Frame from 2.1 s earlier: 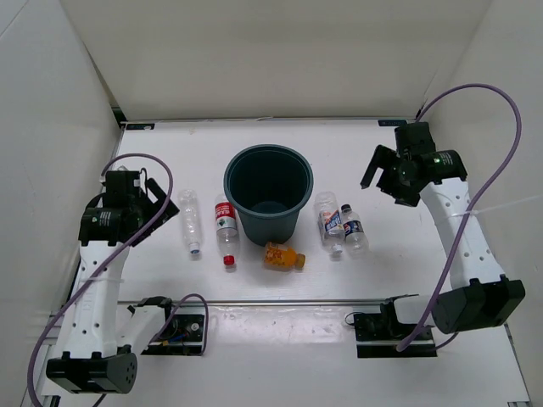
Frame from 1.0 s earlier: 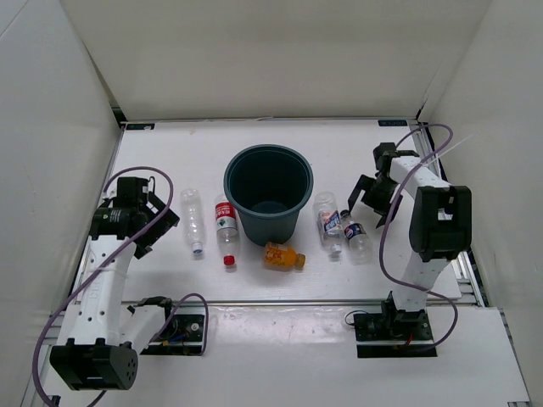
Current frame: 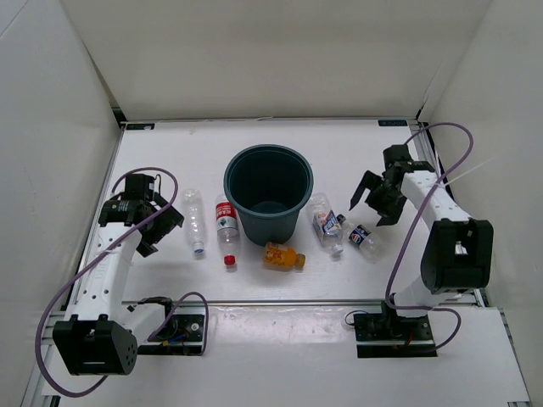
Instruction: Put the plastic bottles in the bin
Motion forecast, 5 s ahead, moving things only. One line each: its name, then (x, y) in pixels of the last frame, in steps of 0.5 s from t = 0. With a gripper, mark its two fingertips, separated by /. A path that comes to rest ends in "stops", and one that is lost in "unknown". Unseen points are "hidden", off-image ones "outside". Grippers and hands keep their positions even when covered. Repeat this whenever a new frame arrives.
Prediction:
small bottle with dark blue label and black cap: (361, 237) (360, 240) (352, 191) (323, 147) (285, 195) (273, 207) stops
clear unlabelled bottle: (194, 220) (195, 221) (193, 221) (192, 221) (192, 221) (195, 220) (194, 209) (190, 149) (250, 137) (254, 192) (260, 197)
robot's left gripper: (156, 248)/(178, 226) (159, 247)/(182, 227) (155, 246)/(179, 226) (152, 251)/(175, 230) (158, 248)/(181, 229) (175, 233)/(198, 218) (191, 226)/(207, 219) (181, 156)/(197, 144) (251, 150)/(270, 148) (234, 131)/(265, 134) (189, 146)/(220, 141)
robot's right gripper: (352, 209)/(377, 224) (350, 235)/(374, 248) (360, 215)/(374, 225) (283, 139)/(305, 145) (287, 160)/(318, 163) (292, 172)/(324, 173) (296, 175)/(327, 176) (300, 184)/(331, 186) (318, 189)/(345, 199) (319, 212)/(347, 218) (325, 226)/(342, 228)

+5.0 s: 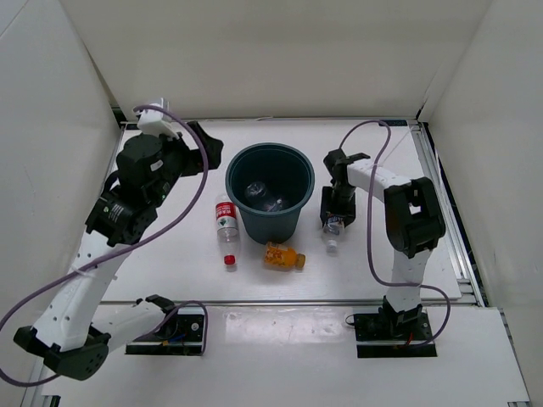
clear unlabelled bottle: (260, 197) (253, 201) (253, 201) (253, 202) (253, 202) (253, 202) (253, 202) (253, 202) (253, 202) (251, 201) (246, 198)
clear bottle with blue and orange label: (333, 221) (335, 169) (294, 155) (279, 200) (279, 200) (279, 200) (279, 200) (279, 200) (279, 200) (277, 200) (273, 197)
bottle with red label and red cap: (227, 230) (227, 230) (227, 230) (226, 230) (222, 231) (212, 227) (193, 147) (246, 135) (261, 159) (256, 182) (257, 177)
robot's left gripper: (189, 146)/(220, 141) (175, 197)/(199, 182) (180, 221)/(204, 204) (203, 222)/(227, 212) (210, 233)/(232, 227) (205, 239)/(218, 235) (181, 141)/(196, 135) (247, 143)/(262, 142) (240, 131)/(273, 134) (153, 152)/(188, 139) (153, 200)/(183, 187)
robot's right gripper: (325, 226)/(342, 228) (330, 143)/(348, 150) (267, 160)/(297, 160) (290, 157)/(322, 158) (293, 169)/(325, 170) (299, 166)/(331, 168) (301, 169)/(332, 171) (302, 171)/(333, 174) (310, 179)/(341, 182) (299, 250)/(323, 235) (282, 260)/(298, 236)

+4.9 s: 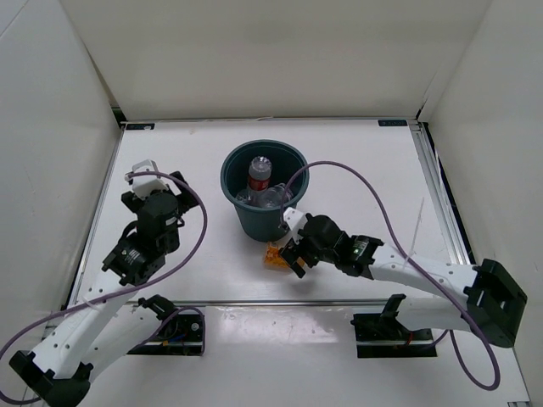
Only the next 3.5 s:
bottle with red label and red cap: (259, 177) (251, 176) (252, 175) (251, 175) (252, 175) (252, 174) (252, 174) (247, 176)
orange bottle: (283, 257) (283, 259) (282, 269) (282, 271) (286, 275) (288, 249) (276, 162) (274, 165)
robot's left gripper: (153, 194)/(184, 182) (154, 213)/(183, 199) (149, 228)/(173, 208) (148, 237)/(172, 216) (142, 237)/(168, 217) (154, 241)/(175, 220) (162, 240)/(182, 218) (166, 234)/(187, 213)
robot's right gripper: (287, 262)/(304, 238) (273, 265)/(284, 246) (290, 271)/(296, 260) (281, 280)/(291, 260) (273, 280)/(280, 263) (287, 266)/(297, 247) (267, 159)/(286, 145) (281, 146)/(313, 134)

